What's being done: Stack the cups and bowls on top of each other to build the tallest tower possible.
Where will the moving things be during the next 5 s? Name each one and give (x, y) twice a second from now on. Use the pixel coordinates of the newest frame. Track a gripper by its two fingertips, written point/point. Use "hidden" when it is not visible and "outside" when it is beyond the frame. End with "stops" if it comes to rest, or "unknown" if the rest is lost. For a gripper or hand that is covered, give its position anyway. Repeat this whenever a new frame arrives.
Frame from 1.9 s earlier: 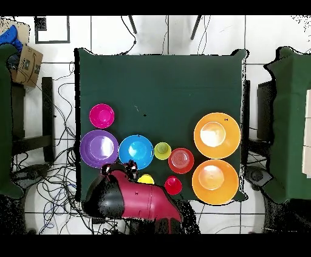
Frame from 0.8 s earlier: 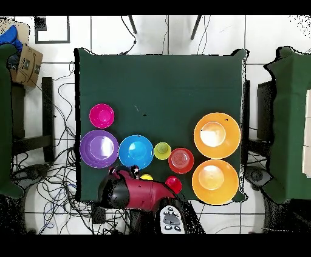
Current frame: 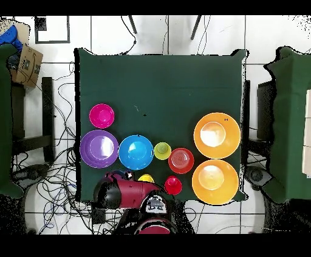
gripper: (119, 172)/(128, 172) (118, 174)/(127, 174) (119, 168)/(128, 167) (114, 167)/(122, 166) (110, 167)/(119, 166) (109, 157)/(118, 157) (108, 141)/(117, 141) (111, 133)/(121, 133) (113, 133)/(123, 133) (118, 136)/(128, 136) (117, 148)/(127, 148)

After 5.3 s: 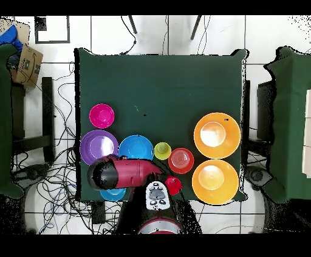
gripper: (113, 159)/(122, 158) (111, 166)/(120, 164) (111, 169)/(120, 167) (111, 165)/(120, 162) (112, 162)/(121, 160) (116, 160)/(125, 158) (116, 160)/(125, 158) (116, 160)/(125, 158) (116, 157)/(125, 155) (120, 158)/(129, 155) (122, 162)/(130, 160)

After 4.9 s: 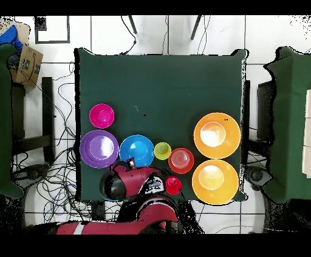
large blue bowl: (137, 152) (136, 154) (137, 155) (138, 153) (140, 148) (139, 128) (141, 115) (150, 111) (161, 115) (168, 120) (169, 124)
gripper: (122, 161)/(130, 158) (122, 165)/(127, 163) (123, 161)/(124, 161) (121, 157)/(122, 157) (123, 147)/(123, 147) (122, 127)/(122, 127) (124, 112)/(124, 112) (132, 111)/(132, 111) (147, 112)/(147, 112) (152, 119)/(152, 119) (152, 124)/(152, 124)

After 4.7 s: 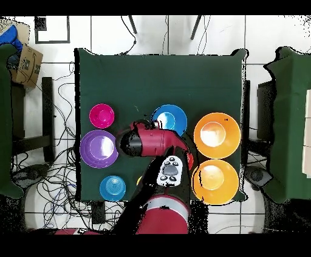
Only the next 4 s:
large blue bowl: (169, 122) (169, 125) (170, 125) (170, 124) (167, 125) (161, 126) (160, 124) (161, 119) (164, 113)
gripper: (152, 121)/(152, 121) (153, 126)/(153, 126) (153, 128)/(153, 128) (154, 126)/(154, 126) (151, 125)/(151, 125) (144, 125)/(144, 125) (143, 125)/(143, 125) (145, 117)/(145, 117) (148, 111)/(148, 111)

